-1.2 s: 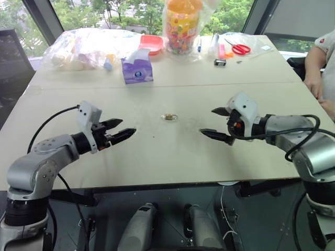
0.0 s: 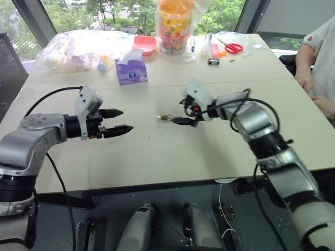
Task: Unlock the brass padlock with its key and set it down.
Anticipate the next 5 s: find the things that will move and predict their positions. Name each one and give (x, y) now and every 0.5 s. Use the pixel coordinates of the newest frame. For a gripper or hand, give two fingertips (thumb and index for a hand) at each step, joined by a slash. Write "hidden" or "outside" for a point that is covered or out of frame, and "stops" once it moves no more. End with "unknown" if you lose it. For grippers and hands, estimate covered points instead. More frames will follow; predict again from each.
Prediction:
brass padlock: (166, 117) (165, 117) (162, 115) (153, 98) (153, 94) (154, 95) (156, 95) (154, 93) stops
small silver key: (159, 117) (157, 117) (153, 115) (142, 97) (143, 93) (144, 93) (145, 94) (144, 92) stops
left gripper: (124, 112)/(133, 128) (121, 122)/(132, 137) (123, 114)/(134, 127) (132, 93)/(140, 98) (144, 90)/(146, 92) (145, 91)/(147, 94) (145, 92)/(149, 96) (147, 90)/(151, 94) (151, 90)/(155, 95) (150, 89)/(155, 96) (147, 89)/(153, 97)
right gripper: (179, 103)/(170, 120) (160, 114)/(155, 123) (157, 113)/(155, 118) (148, 93)/(148, 103) (149, 88)/(148, 98) (150, 89)/(149, 99) (151, 90)/(150, 99) (149, 88)/(149, 98) stops

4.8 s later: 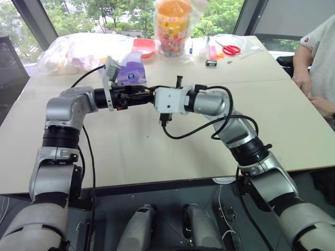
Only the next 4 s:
brass padlock: (152, 93) (152, 93) (154, 94) (154, 91) (154, 95) (155, 96) (153, 95) (156, 95) (160, 92)
small silver key: (141, 92) (141, 92) (143, 93) (142, 90) (143, 94) (143, 95) (141, 94) (145, 92) (148, 89)
left gripper: (147, 87)/(154, 98) (147, 92)/(151, 96) (149, 92)/(152, 96) (149, 89)/(153, 93) (149, 93)/(153, 97) (148, 93)/(153, 98) (147, 93)/(151, 97) (151, 91)/(155, 96) (156, 88)/(160, 92)
right gripper: (147, 88)/(148, 99) (147, 88)/(147, 99) (152, 79)/(149, 109) (177, 64)/(160, 89) (171, 74)/(155, 96) (168, 90)/(153, 104) (174, 77)/(157, 92) (181, 86)/(165, 99) (202, 96)/(186, 112)
human hand on the left: (310, 92)/(306, 96) (310, 92)/(306, 96) (311, 92)/(307, 96) (309, 91)/(305, 95) (310, 92)/(306, 96) (310, 92)/(306, 96) (311, 92)/(307, 96) (312, 92)/(308, 96) (317, 95)/(314, 99)
human hand on the right: (309, 98)/(312, 104) (309, 98)/(312, 104) (310, 98)/(314, 104) (308, 97)/(312, 103) (309, 98)/(312, 104) (309, 98)/(313, 104) (309, 98)/(313, 104) (311, 99)/(314, 104) (317, 102)/(320, 108)

